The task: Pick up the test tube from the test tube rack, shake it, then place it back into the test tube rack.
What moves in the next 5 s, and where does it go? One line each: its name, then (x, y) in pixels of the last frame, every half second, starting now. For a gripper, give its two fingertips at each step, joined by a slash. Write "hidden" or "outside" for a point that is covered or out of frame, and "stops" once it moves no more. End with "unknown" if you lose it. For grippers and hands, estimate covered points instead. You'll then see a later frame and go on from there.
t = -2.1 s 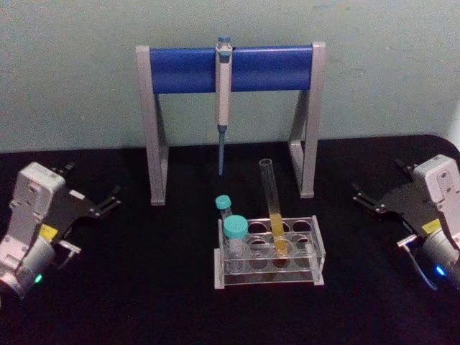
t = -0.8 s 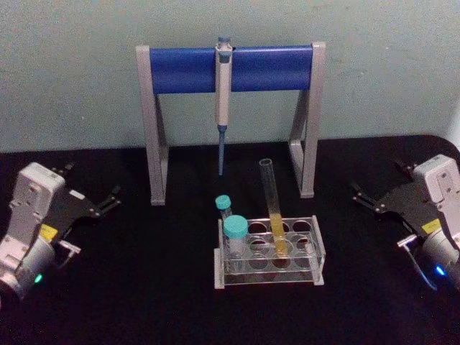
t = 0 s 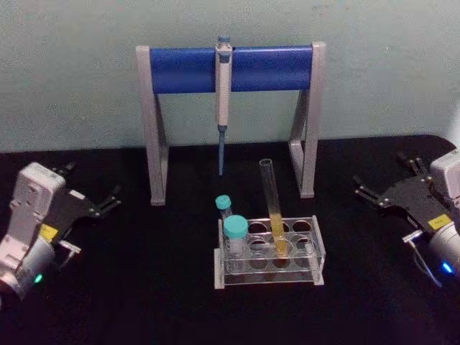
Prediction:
robot's right gripper: (357, 177)/(399, 155) (327, 179)/(365, 152) (294, 188)/(327, 157) (274, 185)/(304, 155) (261, 191)/(290, 161) (257, 194)/(284, 165) (258, 194)/(285, 167) (257, 194)/(285, 167) (259, 192)/(284, 168) (265, 185)/(277, 174) (269, 183)/(276, 177)

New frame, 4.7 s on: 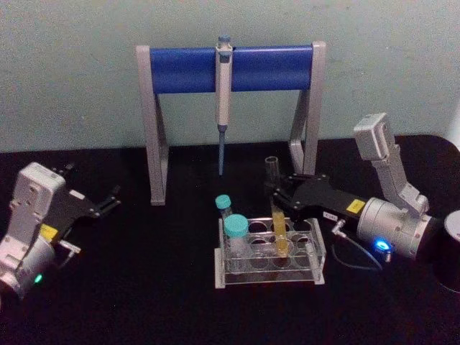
glass test tube with yellow liquid: (277, 206) (277, 206) (281, 189) (287, 169) (301, 139) (299, 139) (303, 154) (323, 165) (304, 148) (299, 165) (315, 165)
robot's right gripper: (269, 183)/(276, 176) (269, 183)/(276, 177) (270, 179)/(277, 172) (284, 138)/(292, 131) (301, 115)/(310, 109) (297, 115)/(306, 109) (288, 134)/(294, 126) (321, 143)/(328, 135) (302, 122)/(310, 115) (287, 138)/(293, 131) (322, 149)/(328, 141)

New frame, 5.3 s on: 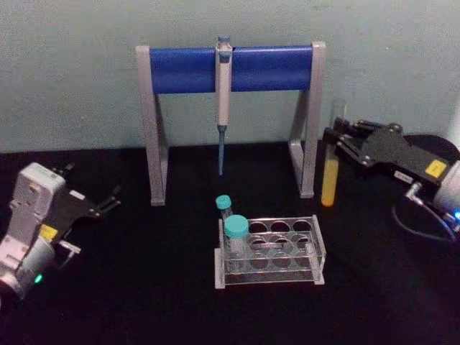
glass test tube with yellow liquid: (333, 152) (303, 147) (294, 170) (300, 173) (305, 156) (303, 162) (298, 168) (289, 174) (286, 181) (284, 186) (282, 191)
robot's right gripper: (329, 128)/(337, 120) (298, 120)/(305, 113) (282, 152)/(287, 143) (322, 143)/(329, 135) (307, 127)/(315, 121) (297, 143)/(303, 135) (295, 143)/(302, 135) (285, 152)/(292, 144) (282, 162)/(289, 154) (280, 166)/(287, 158) (280, 170)/(286, 162)

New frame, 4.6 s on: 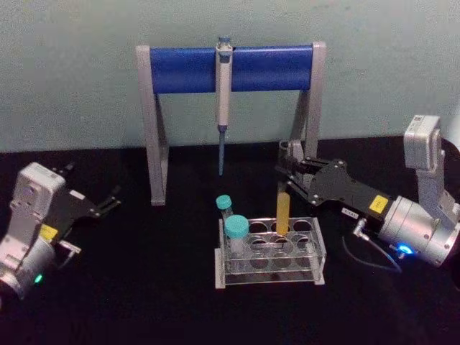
glass test tube with yellow liquid: (283, 187) (282, 192) (281, 197) (280, 201) (278, 205) (277, 209) (278, 211) (279, 211) (275, 210) stops
robot's right gripper: (280, 167)/(286, 158) (279, 171)/(286, 163) (277, 176)/(284, 168) (275, 182)/(281, 174) (272, 187)/(278, 179) (271, 191)/(277, 184) (272, 193)/(278, 185) (273, 192)/(279, 185) (269, 196)/(280, 181) (263, 204)/(286, 174) (269, 189)/(296, 158)

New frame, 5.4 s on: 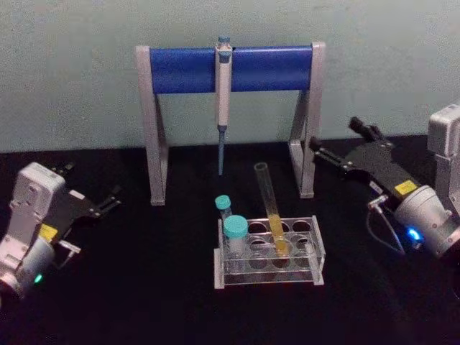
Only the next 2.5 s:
robot's right gripper: (318, 139)/(358, 120) (330, 173)/(369, 158) stops

